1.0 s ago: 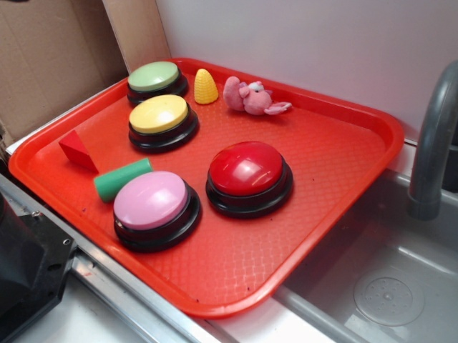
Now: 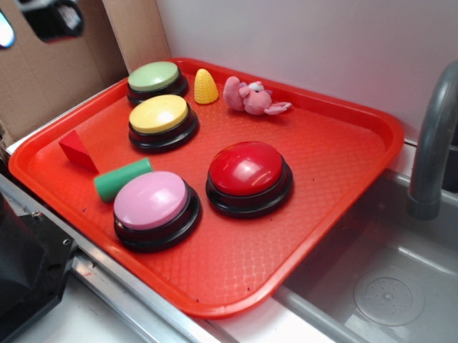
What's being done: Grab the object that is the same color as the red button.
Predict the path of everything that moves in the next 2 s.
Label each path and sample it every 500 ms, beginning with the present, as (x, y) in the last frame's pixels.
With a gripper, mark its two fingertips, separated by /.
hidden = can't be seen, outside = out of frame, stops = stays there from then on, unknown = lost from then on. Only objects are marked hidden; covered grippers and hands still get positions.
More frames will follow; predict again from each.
robot's right gripper: (16, 50)/(70, 41) (46, 107)/(100, 89) (51, 141)/(100, 122) (57, 158)/(103, 138) (72, 156)/(104, 144)

